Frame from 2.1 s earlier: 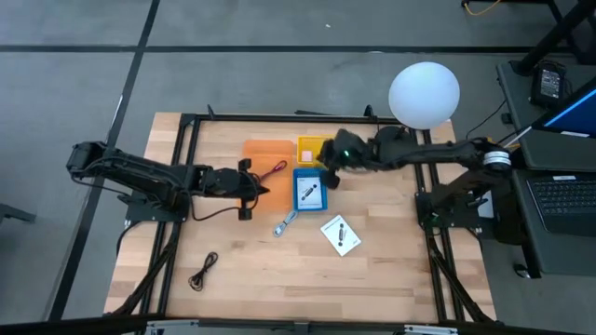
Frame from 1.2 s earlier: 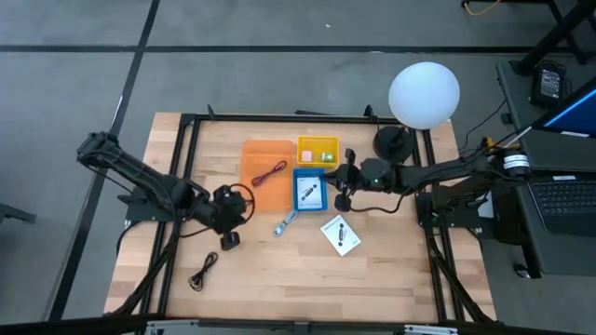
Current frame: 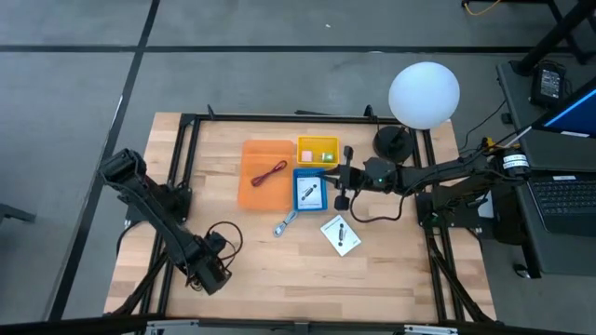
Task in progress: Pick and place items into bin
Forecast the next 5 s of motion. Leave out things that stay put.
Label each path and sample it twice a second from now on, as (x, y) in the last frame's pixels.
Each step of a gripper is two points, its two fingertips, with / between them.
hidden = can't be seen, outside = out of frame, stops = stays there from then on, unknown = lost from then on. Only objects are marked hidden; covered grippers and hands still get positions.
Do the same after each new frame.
black coiled cable: (203, 271) hidden hidden hidden hidden hidden (244, 237) (256, 226) (257, 209) (258, 186) (260, 167)
robot's left gripper: (205, 264)/(210, 268) (203, 264)/(210, 270) (197, 269)/(203, 274) (202, 269)/(202, 270) (214, 251)/(215, 252) (234, 225)/(234, 226) (248, 234)/(249, 234) (259, 223)/(259, 224) (259, 207)/(259, 208) (261, 186)/(262, 187) (260, 167)/(261, 168)

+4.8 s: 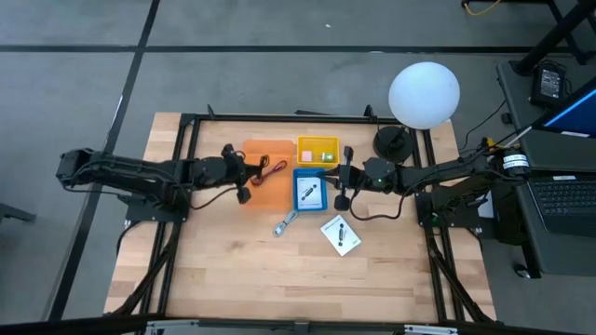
black coiled cable: (259, 168) (262, 165) (264, 162) (268, 164) (273, 171) stops
robot's left gripper: (261, 169)/(261, 170) (262, 169)/(262, 170) (263, 165)/(263, 165) (264, 167)/(264, 167) (264, 171)/(265, 173) (264, 166)/(267, 172) (265, 154)/(267, 161) (288, 180)/(289, 186) (298, 205)/(298, 211) (309, 221)/(308, 227) (309, 221)/(308, 227)
robot's right gripper: (316, 175)/(317, 174) (316, 175)/(317, 174) (316, 175)/(317, 174) (317, 175)/(317, 175) (317, 176)/(317, 175) (317, 176)/(317, 175) (317, 176)/(317, 175) (319, 179)/(319, 179) (324, 193)/(324, 192) (349, 218)/(349, 218) (356, 235)/(356, 235)

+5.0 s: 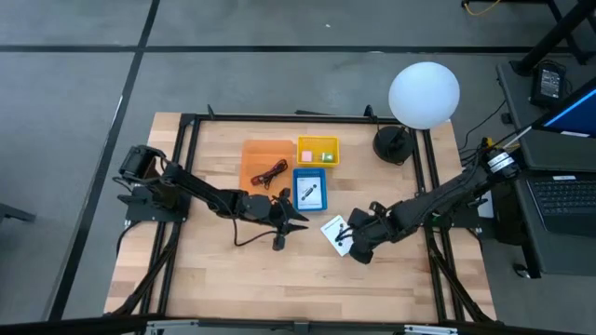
white card with hair clip: (341, 235) (341, 235) (341, 235) (341, 235) (340, 235) (336, 238) (332, 239) stops
robot's left gripper: (309, 221)/(308, 227) (309, 221)/(309, 227) (309, 221)/(309, 227) (309, 223)/(308, 229) (308, 227)/(307, 233) (309, 242)/(311, 249) (313, 248)/(316, 254) (311, 240)/(316, 245) (312, 239)/(316, 245) (310, 233)/(318, 241) (307, 233)/(315, 239)

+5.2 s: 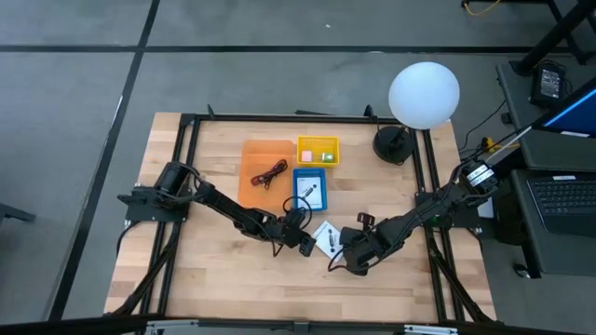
white card with hair clip: (329, 240) (329, 241) (329, 243) (329, 244) (328, 241) (323, 228) (317, 217) (312, 208) (305, 190) stops
robot's left gripper: (308, 235)/(316, 241) (310, 238)/(318, 243) (314, 243)/(321, 248) (319, 247)/(320, 248) (318, 247)/(318, 248) (306, 226)/(307, 228) (303, 214)/(303, 217) (298, 205)/(298, 207) (288, 184)/(288, 186) (291, 178)/(291, 180) (292, 183)/(292, 185)
robot's right gripper: (351, 245)/(351, 245) (349, 246)/(349, 246) (349, 247)/(349, 247) (349, 247)/(349, 247) (347, 244)/(347, 244) (350, 238)/(350, 238) (341, 230)/(341, 230) (340, 224)/(340, 224) (329, 214)/(329, 214) (328, 206)/(328, 206) (327, 203)/(327, 203)

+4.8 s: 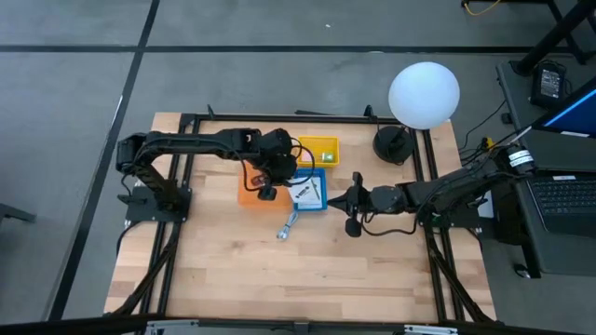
robot's left gripper: (291, 183)/(291, 185) (295, 181)/(295, 183) (297, 179)/(296, 180) (298, 181)/(297, 182) (298, 182)/(298, 184) (298, 187)/(297, 189) (299, 187)/(298, 189) (300, 184)/(298, 189) (301, 172)/(299, 180) (297, 167)/(295, 175) (284, 167)/(284, 173)

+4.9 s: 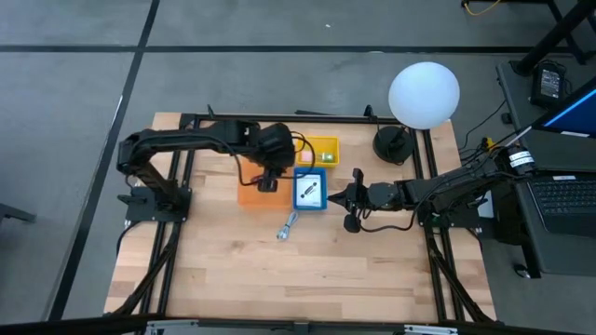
pale blue coiled cable: (287, 226) (287, 226) (287, 226) (288, 226) (288, 227) (289, 227) (288, 228) (283, 225) (277, 219) (272, 213) (269, 193)
robot's left gripper: (286, 166)/(285, 172) (278, 188)/(277, 193) (272, 210)/(274, 218) (279, 221)/(284, 231) (281, 227)/(287, 236) (283, 230)/(287, 237) (281, 237)/(282, 239) (276, 230)/(276, 233) (267, 215)/(268, 218) (265, 215)/(265, 218) (267, 199)/(267, 202)

